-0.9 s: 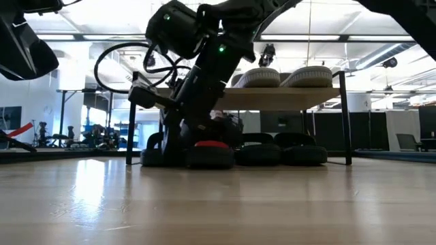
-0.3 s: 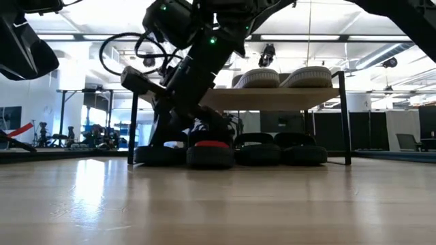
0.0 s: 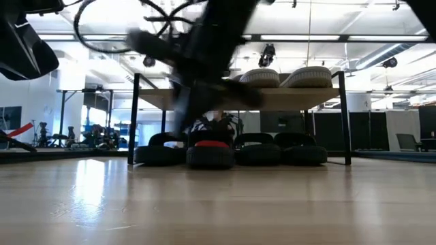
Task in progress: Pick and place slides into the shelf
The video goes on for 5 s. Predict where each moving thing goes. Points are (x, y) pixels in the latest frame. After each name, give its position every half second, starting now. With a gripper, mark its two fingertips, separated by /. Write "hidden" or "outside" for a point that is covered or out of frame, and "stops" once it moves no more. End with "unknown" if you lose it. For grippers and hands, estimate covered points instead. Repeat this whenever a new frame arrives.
robot's left gripper: (34, 61)/(34, 61) (40, 65)/(40, 65) (40, 65)/(40, 65) outside outside outside outside (144, 39)/(144, 39) (124, 40)/(124, 40) (115, 74)/(115, 74) (111, 75)/(111, 75)
robot's right gripper: (175, 135)/(175, 135) (224, 164)/(224, 164) (209, 155)/(209, 155) outside outside outside outside (365, 0)/(365, 0) outside (386, 16)/(386, 16) (375, 33)/(375, 33)

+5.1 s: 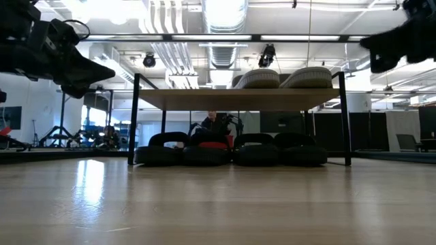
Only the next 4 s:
robot's right gripper: (362, 42)/(362, 42) (348, 64)/(348, 64) (352, 70)/(352, 70) stops

